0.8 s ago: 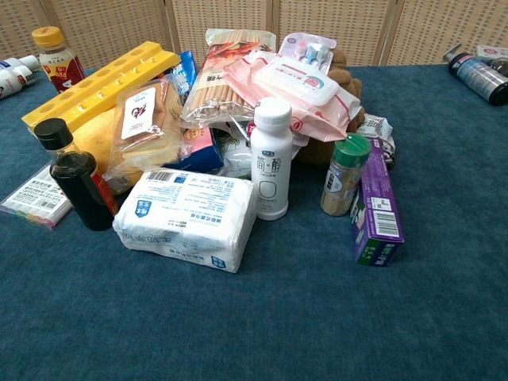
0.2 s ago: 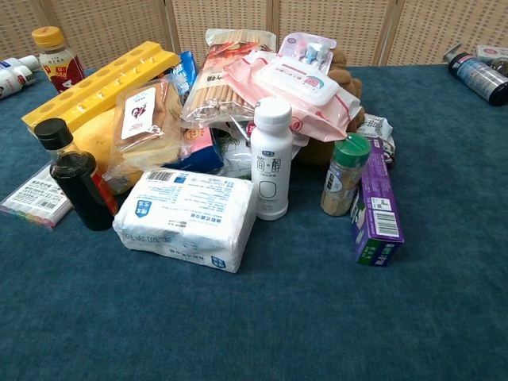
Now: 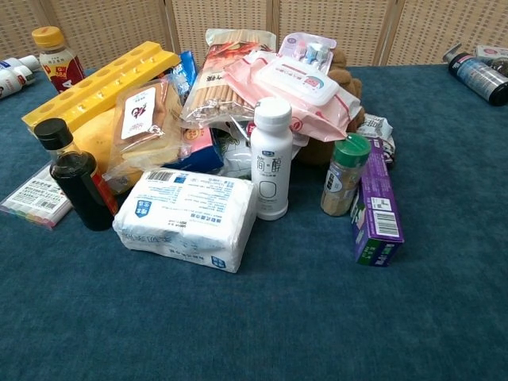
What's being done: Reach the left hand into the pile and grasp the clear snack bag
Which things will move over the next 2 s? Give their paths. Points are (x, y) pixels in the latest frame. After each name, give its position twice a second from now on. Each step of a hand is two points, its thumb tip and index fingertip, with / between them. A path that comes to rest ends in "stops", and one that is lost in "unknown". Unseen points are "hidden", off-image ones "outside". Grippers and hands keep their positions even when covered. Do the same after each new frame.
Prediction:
clear snack bag: (147, 129) (147, 129) (147, 128) (151, 123) (148, 109)
left robot hand: outside outside (124, 158)/(179, 78) (147, 157)/(187, 92) (160, 131)/(178, 81)

